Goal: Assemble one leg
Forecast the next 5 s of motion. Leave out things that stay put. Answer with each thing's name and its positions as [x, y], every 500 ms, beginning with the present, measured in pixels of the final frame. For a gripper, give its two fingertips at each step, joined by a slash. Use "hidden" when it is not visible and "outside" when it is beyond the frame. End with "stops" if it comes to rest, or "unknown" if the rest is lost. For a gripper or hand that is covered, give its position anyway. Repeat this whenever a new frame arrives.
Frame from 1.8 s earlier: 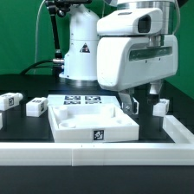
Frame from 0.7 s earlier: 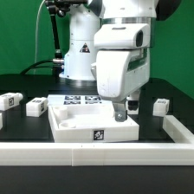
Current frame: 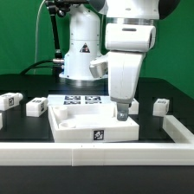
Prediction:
white square tabletop: [92, 123] [92, 123] [92, 123] [92, 123] [92, 123] [92, 123] [90, 123] [89, 123] [103, 126] [126, 131] [134, 133]
gripper: [123, 119]/[126, 108] [117, 114]/[110, 104] [115, 114]/[107, 104] [107, 110]/[100, 100] [92, 105]/[87, 97] [89, 117]/[85, 107] [88, 113]/[86, 110] [87, 112]/[87, 111] [98, 113]/[97, 113] [123, 120]/[122, 119] [131, 122]/[130, 121]

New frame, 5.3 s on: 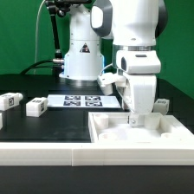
gripper: [132, 124]/[129, 119] [134, 126]/[127, 117] [136, 114]/[130, 105] [137, 100]/[135, 93] [133, 99]/[144, 94] [137, 104]/[158, 100] [141, 104]/[167, 101] [147, 102]/[174, 101] [144, 102]/[171, 102] [141, 100]/[169, 101] [145, 98]/[172, 100]

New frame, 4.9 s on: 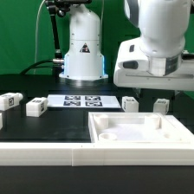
white table leg with tags: [161, 107] [161, 107] [161, 107] [159, 107] [158, 103] [158, 99] [159, 89] [154, 83] [152, 84] [149, 84] [151, 88]
gripper: [144, 97]/[172, 99] [149, 101]/[176, 103] [148, 105]/[174, 106] [152, 107]/[167, 108] [154, 107]/[165, 108] [152, 96]/[164, 96] [154, 90]/[166, 89] [149, 80]/[162, 78] [147, 85]/[160, 83] [143, 72]/[157, 70] [145, 84]/[159, 83]

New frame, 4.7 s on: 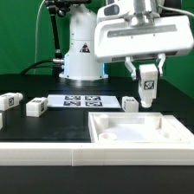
white table leg with tags: [148, 85] [152, 90] [153, 93] [158, 101] [165, 102] [171, 103] [173, 110] [174, 113] [172, 115] [170, 115] [170, 115]
gripper: [141, 77]/[155, 75] [147, 84]/[161, 83] [147, 85]/[162, 85] [149, 97]/[164, 96] [163, 93]/[179, 92] [164, 96]/[180, 95] [165, 103]/[181, 102] [166, 108]/[182, 106] [164, 109]/[180, 108] [155, 111]/[182, 109] [152, 112]/[185, 109]

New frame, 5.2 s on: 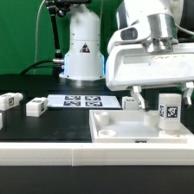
gripper: [149, 111]/[182, 108] [147, 103]/[181, 100] [154, 106]/[188, 100] [158, 107]/[182, 103] [160, 107]/[176, 104] [157, 108]/[174, 106] [158, 108]/[171, 108] [151, 108]/[178, 108] [150, 110]/[187, 108] [152, 110]/[186, 106] [159, 110]/[178, 108]

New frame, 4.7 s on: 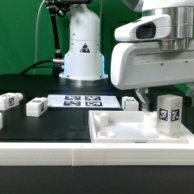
white table leg with tags: [169, 116] [170, 116] [170, 117] [171, 117] [171, 117] [172, 117] [172, 117] [172, 117] [172, 118] [172, 119] [173, 119]
gripper: [152, 111]/[185, 107] [161, 110]/[176, 108] [162, 110]/[179, 109] [167, 110]/[182, 111] [169, 109]/[181, 112] [157, 109]/[190, 112] [151, 111]/[189, 111] [153, 112]/[187, 109] [163, 111]/[178, 110] [165, 112]/[182, 113] [170, 111]/[183, 115]

